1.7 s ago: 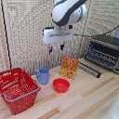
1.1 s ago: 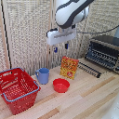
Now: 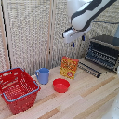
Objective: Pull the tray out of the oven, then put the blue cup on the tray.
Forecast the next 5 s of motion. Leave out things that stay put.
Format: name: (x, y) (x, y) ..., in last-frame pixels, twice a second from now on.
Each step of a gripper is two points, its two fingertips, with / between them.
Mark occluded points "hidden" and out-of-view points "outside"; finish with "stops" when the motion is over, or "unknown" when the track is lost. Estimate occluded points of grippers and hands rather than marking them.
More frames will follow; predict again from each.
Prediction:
dark ribbed oven tray: (107, 53) (107, 53) (107, 53) (107, 53) (107, 53) (107, 53) (107, 53) (107, 53) (107, 53) (107, 53) (104, 54)
gripper: (83, 40)/(75, 46) (88, 42)/(80, 48) (96, 43)/(88, 50) (100, 45)/(92, 52) (102, 47)/(94, 53) (106, 49)/(98, 55) (105, 54)/(97, 59) (105, 54)/(99, 58) (104, 55)/(103, 56) (102, 56)/(101, 56) (96, 57)/(96, 58)

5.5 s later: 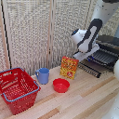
gripper: (93, 59)/(92, 60) (95, 56)/(89, 60) (96, 48)/(88, 54) (96, 45)/(88, 50) (91, 44)/(82, 48) (80, 43)/(70, 46) (68, 43)/(58, 43) (56, 44)/(46, 43) (52, 50)/(42, 50) (54, 54)/(44, 54) (57, 63)/(47, 64)

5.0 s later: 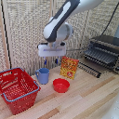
blue cup: (43, 76) (43, 76) (43, 76) (43, 76) (43, 73) (45, 63) (47, 52) (53, 44) (65, 41) (77, 41) (86, 45)
orange and yellow food box: (69, 68) (70, 68) (71, 68) (71, 69) (72, 69) (72, 69) (71, 70) stops
gripper: (57, 63)/(47, 64) (54, 73)/(44, 74) (52, 76)/(43, 77) (50, 75)/(46, 76) (50, 73)/(49, 73) (52, 63)/(52, 63) (53, 53)/(52, 53) (58, 43)/(57, 43) (72, 40)/(71, 40) (84, 42)/(84, 41) (93, 46)/(92, 46)

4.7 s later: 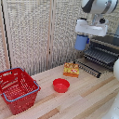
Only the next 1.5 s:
blue cup: (81, 42) (89, 47) (95, 45) (97, 46)
gripper: (88, 43)/(87, 43) (96, 48)/(95, 48) (102, 45)/(102, 45) (105, 46)/(104, 46)

